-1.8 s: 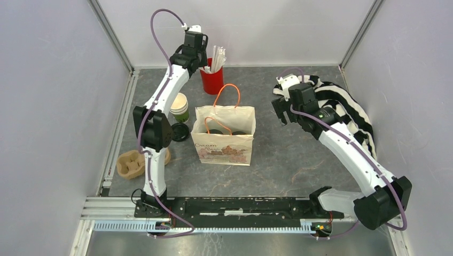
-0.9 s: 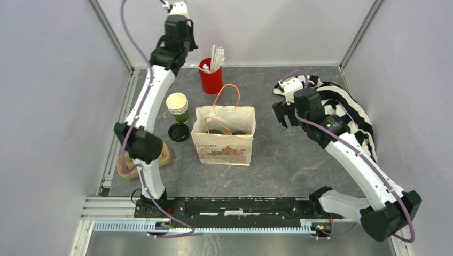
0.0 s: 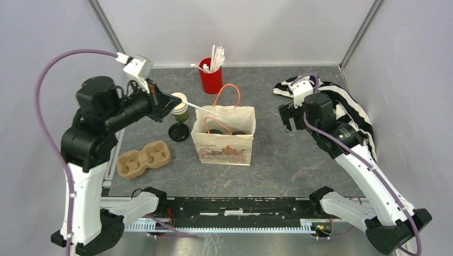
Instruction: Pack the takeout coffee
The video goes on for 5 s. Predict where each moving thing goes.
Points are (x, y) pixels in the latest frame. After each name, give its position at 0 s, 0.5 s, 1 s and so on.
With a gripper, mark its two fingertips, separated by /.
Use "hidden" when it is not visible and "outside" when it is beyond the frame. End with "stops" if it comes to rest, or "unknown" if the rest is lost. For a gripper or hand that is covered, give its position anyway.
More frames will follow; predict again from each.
thin white wrapped straw: (198, 107) (211, 112) (221, 117) (224, 129) stops
wide white wrapped straw: (202, 69) (202, 69) (202, 69) (202, 69) (202, 69) (202, 69) (202, 69) (203, 70) (204, 69) (200, 57) (180, 67)
robot's left gripper: (182, 98)/(182, 98) (198, 100)/(198, 100) (212, 104)/(212, 104) (211, 104)/(223, 109) (182, 66)/(199, 63) (185, 65)/(198, 60) (190, 63)/(196, 59) (194, 68)/(198, 65) (198, 66)/(198, 66) (188, 49)/(188, 49) (158, 62)/(158, 62)
robot's right gripper: (285, 117)/(307, 108) (290, 122)/(312, 113) (290, 126)/(312, 118) (286, 129)/(307, 120) (282, 128)/(302, 119) (282, 123)/(302, 114) (281, 116)/(301, 107) (281, 115)/(301, 106) (281, 113)/(301, 104) (282, 118)/(302, 108) (284, 122)/(304, 113)

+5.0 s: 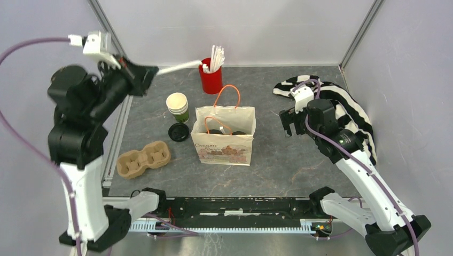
wide white wrapped straw: (178, 68) (211, 123) (206, 127) (205, 128) (209, 131) (207, 129) (207, 131) (210, 131) (211, 127) (210, 131) (209, 125)
robot's left gripper: (159, 66)/(159, 66) (194, 112)/(194, 112) (208, 116)/(212, 118) (189, 97)/(207, 102) (179, 124)/(196, 121) (192, 118)/(197, 117) (193, 120)/(195, 119) (197, 121)/(197, 121) (198, 112)/(198, 112) (203, 119)/(203, 119) (209, 115)/(209, 115)
robot's right gripper: (284, 123)/(304, 113) (289, 128)/(311, 119) (292, 131)/(314, 123) (295, 122)/(318, 115) (292, 123)/(315, 115) (290, 123)/(313, 115) (290, 124)/(312, 115) (289, 124)/(311, 115) stops

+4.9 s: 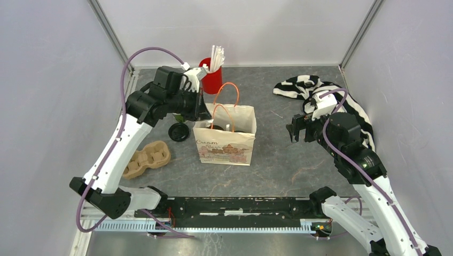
wide white wrapped straw: (210, 125) (206, 125) (209, 124) (213, 122) (214, 122) (214, 122) (218, 123) (226, 125) (221, 124) (219, 125) (223, 127)
robot's left gripper: (211, 117)/(211, 117) (201, 112)/(201, 112) (209, 109)/(211, 109) (194, 88)/(212, 91) (206, 104)/(219, 105) (207, 109)/(215, 109) (212, 110)/(212, 110) (214, 104)/(214, 104) (195, 104)/(213, 101) (189, 94)/(200, 92) (208, 113)/(211, 113)
robot's right gripper: (287, 124)/(309, 117) (287, 124)/(308, 117) (285, 124)/(306, 117) (288, 123)/(310, 116) (291, 121)/(313, 114) (291, 121)/(313, 114) (290, 120)/(313, 113) (291, 120)/(314, 113) (293, 119)/(316, 113) (297, 115)/(322, 109) (299, 116)/(323, 111)

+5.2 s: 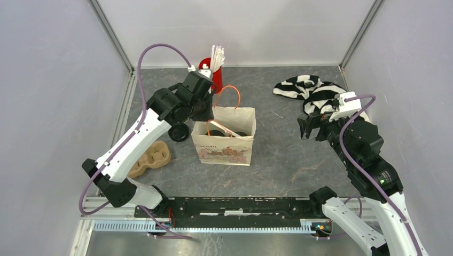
thin white wrapped straw: (227, 132) (227, 132) (227, 132) (226, 132) (226, 132) (226, 132) (226, 132) hidden hidden hidden (220, 137)
robot's left gripper: (209, 116)/(212, 116) (209, 128)/(212, 128) (204, 100)/(216, 100) (193, 88)/(206, 86) (210, 108)/(214, 108) (208, 115)/(212, 115) (205, 113)/(214, 112) (204, 117)/(214, 115) (204, 118)/(213, 115) (210, 114)/(211, 114) (213, 114)/(214, 114)

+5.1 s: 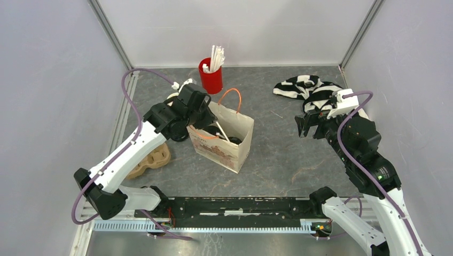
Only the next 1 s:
wide white wrapped straw: (222, 132) (219, 128) (218, 123)
robot's left gripper: (216, 119)/(216, 118) (211, 114)/(227, 108) (183, 83)/(205, 80)

